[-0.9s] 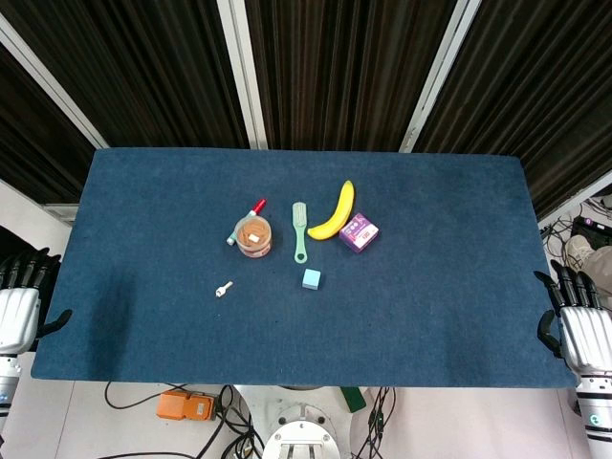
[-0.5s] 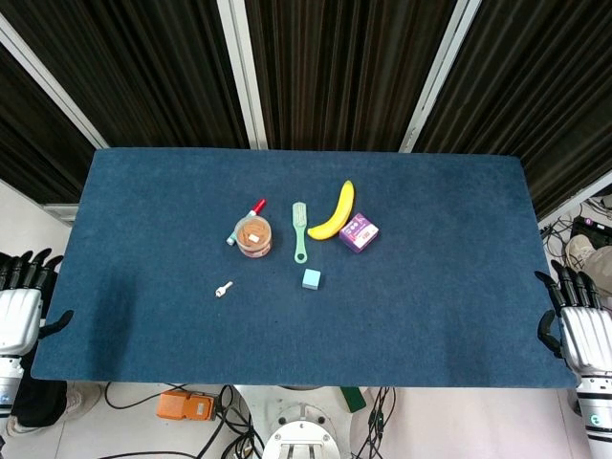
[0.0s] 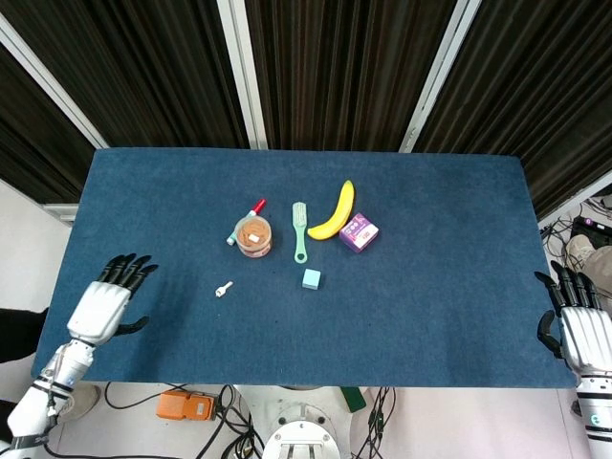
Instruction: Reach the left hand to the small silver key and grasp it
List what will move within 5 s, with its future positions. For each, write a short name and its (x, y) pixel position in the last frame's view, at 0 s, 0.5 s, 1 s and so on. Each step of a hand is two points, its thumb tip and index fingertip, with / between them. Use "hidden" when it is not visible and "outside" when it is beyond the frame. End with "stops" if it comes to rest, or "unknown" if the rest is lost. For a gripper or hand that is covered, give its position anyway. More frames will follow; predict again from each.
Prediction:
small silver key: (224, 290) (224, 290) (224, 290) (224, 290) (222, 290) (223, 290) (223, 292) (221, 294) (221, 292) (222, 278) (219, 241)
left robot hand: (147, 317)/(158, 266) (196, 312)/(208, 285) (210, 305)/(219, 289) (214, 304)/(221, 291) (213, 301)/(218, 291) (215, 299)/(219, 291) (216, 299)/(219, 293) (216, 299)/(219, 293) (218, 296)/(221, 290) (219, 279)/(222, 273) (214, 239)/(218, 234)

